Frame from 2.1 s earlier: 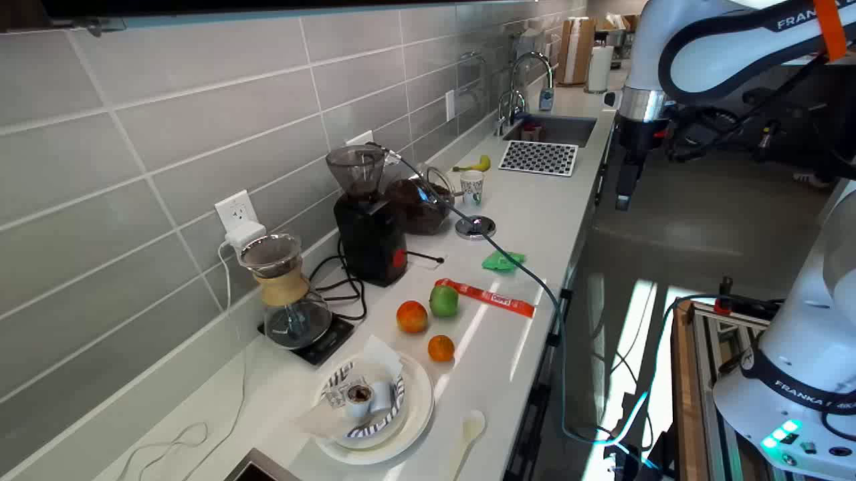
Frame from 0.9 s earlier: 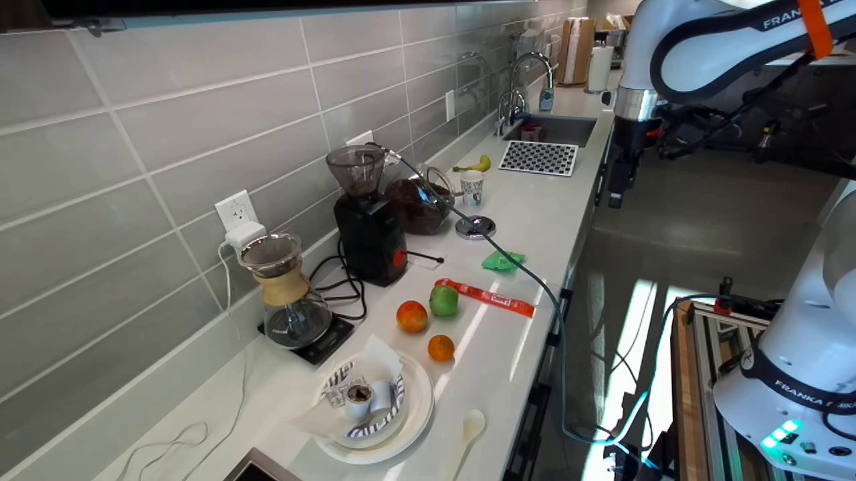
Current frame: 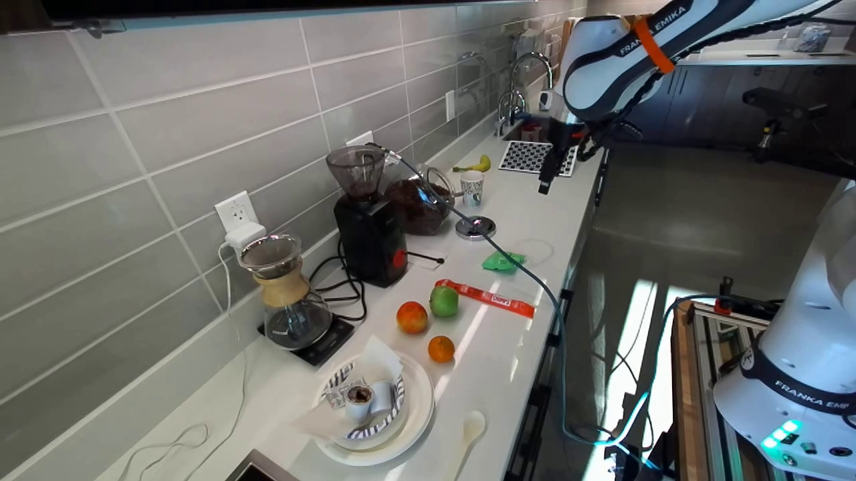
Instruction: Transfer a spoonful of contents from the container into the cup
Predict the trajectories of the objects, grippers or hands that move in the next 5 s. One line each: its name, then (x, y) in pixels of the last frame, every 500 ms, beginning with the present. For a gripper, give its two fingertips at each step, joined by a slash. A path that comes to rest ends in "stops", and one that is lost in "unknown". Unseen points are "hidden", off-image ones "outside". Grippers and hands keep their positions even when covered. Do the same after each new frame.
gripper: (554, 175)/(544, 192) (553, 173)/(542, 190) (529, 175)/(515, 190) (509, 174)/(495, 188) (491, 171)/(478, 188) (479, 169)/(468, 191) (477, 164)/(469, 188) (469, 163)/(466, 190) (465, 170)/(462, 198) (463, 173)/(460, 201) (461, 177)/(459, 199)

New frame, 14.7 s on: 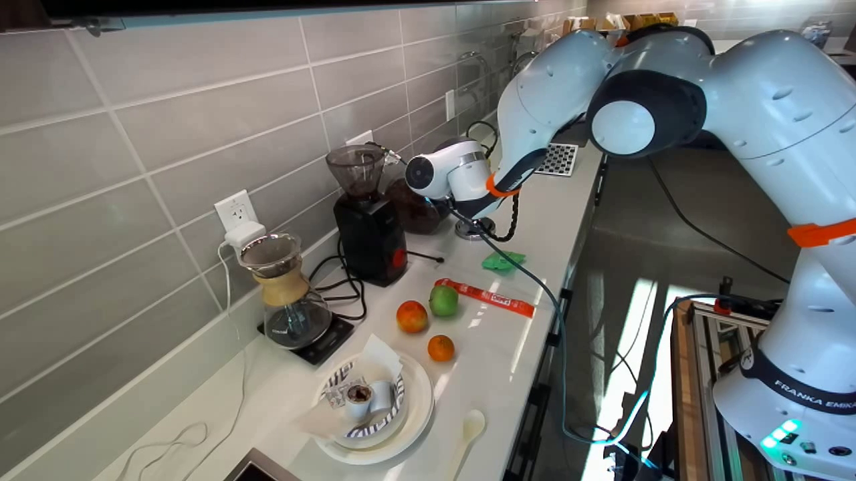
gripper: (457, 190)/(457, 191) (457, 187)/(457, 188) (465, 183)/(465, 184) (480, 181)/(480, 182) (494, 179)/(494, 180) (504, 171)/(505, 172) stops

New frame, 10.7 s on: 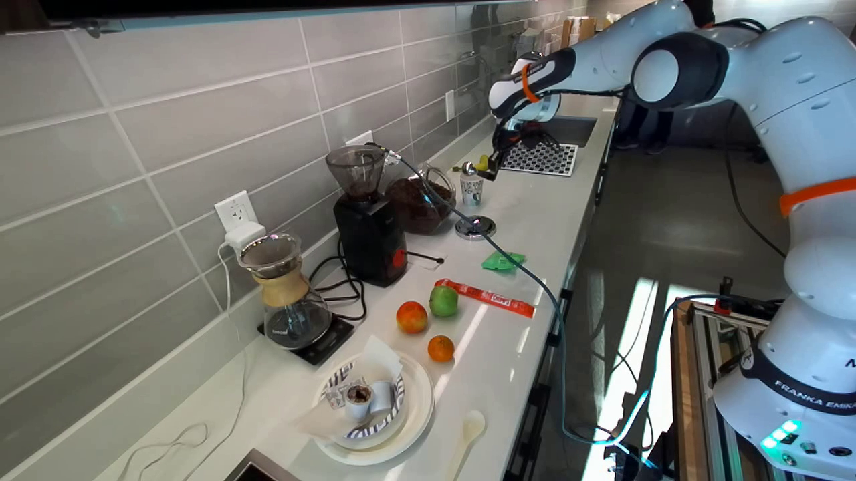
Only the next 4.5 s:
gripper: (493, 180)/(493, 180) (494, 177)/(493, 178) (493, 178)/(493, 179) (497, 178)/(497, 178) (500, 173)/(499, 173) (500, 173)/(500, 173) (499, 174)/(498, 174) (498, 175)/(498, 176) (504, 171)/(504, 172) (511, 174)/(511, 175)

